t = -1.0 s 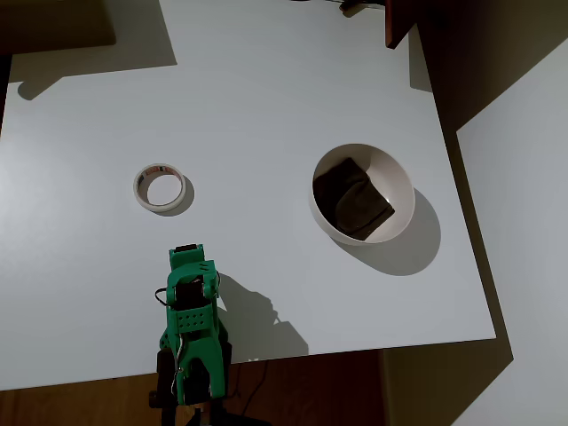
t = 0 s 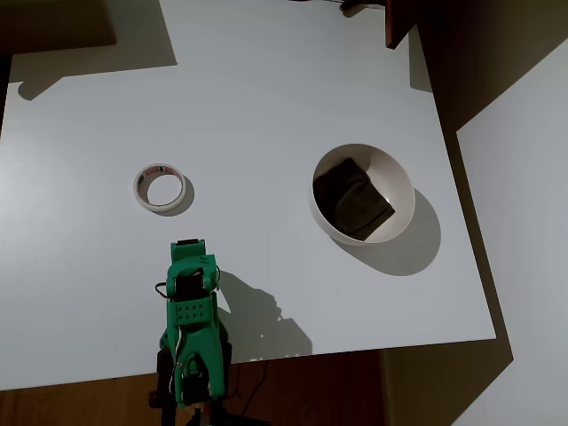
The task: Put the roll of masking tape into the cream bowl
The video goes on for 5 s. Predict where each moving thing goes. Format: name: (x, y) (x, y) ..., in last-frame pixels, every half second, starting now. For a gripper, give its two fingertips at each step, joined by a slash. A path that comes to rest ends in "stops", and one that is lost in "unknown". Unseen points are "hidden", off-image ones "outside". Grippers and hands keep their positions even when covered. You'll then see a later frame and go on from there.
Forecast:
roll of masking tape: (160, 188) (160, 188) (160, 188) (160, 188) (160, 188) (160, 188) (162, 165) (217, 159) (300, 162) (377, 165) (367, 187)
gripper: (193, 250)/(193, 250) (181, 231)/(181, 231) (171, 214)/(171, 194) (172, 209)/(172, 191) (172, 218)/(172, 205) (166, 213)/(166, 211) (167, 191)/(167, 188) (207, 188)/(208, 185) (303, 181)/(306, 179) (363, 182)/(366, 180) (356, 202)/(358, 201)

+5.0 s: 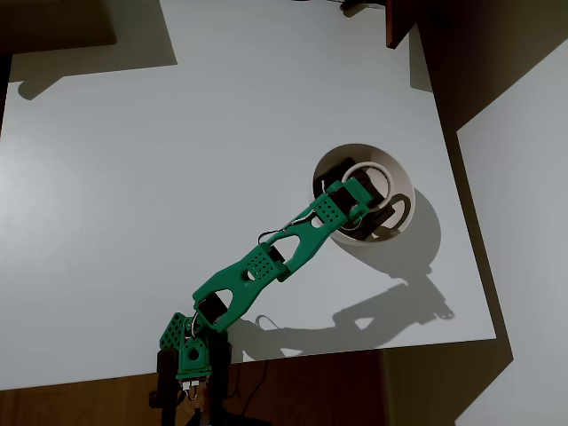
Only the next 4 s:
roll of masking tape: (367, 187) (360, 201) stops
gripper: (356, 202)/(358, 201) (363, 191)/(373, 186) (306, 163)/(306, 163) (197, 152)/(197, 152) (193, 196)/(193, 196) (194, 219)/(194, 219) (191, 237)/(191, 237) (192, 249)/(192, 249) (191, 252)/(191, 252)

